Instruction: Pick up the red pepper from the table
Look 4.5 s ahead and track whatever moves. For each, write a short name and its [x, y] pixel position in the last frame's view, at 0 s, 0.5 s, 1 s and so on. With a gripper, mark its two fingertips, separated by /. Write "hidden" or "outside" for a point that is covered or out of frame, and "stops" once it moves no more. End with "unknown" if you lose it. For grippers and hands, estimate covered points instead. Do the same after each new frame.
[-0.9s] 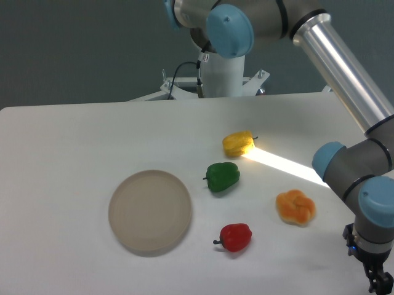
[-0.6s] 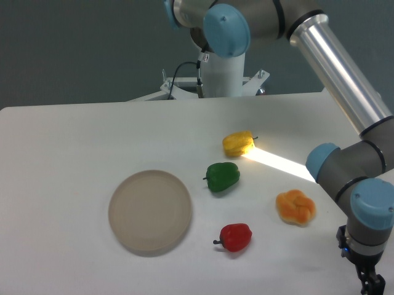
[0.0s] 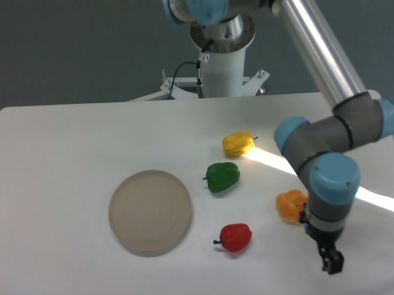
red bell pepper: [235, 237] [235, 237] [235, 237] [235, 237] [235, 237] [235, 237] [235, 237] [236, 237] [237, 226] [238, 212]
gripper: [327, 268]/[310, 233] [275, 242]/[261, 210] [234, 250]/[224, 218] [244, 254]/[233, 222] [244, 251]/[233, 220] [242, 252]/[232, 221] [241, 250]/[232, 224] [241, 247]/[234, 227] [244, 244]/[238, 225] [249, 215]/[241, 196]

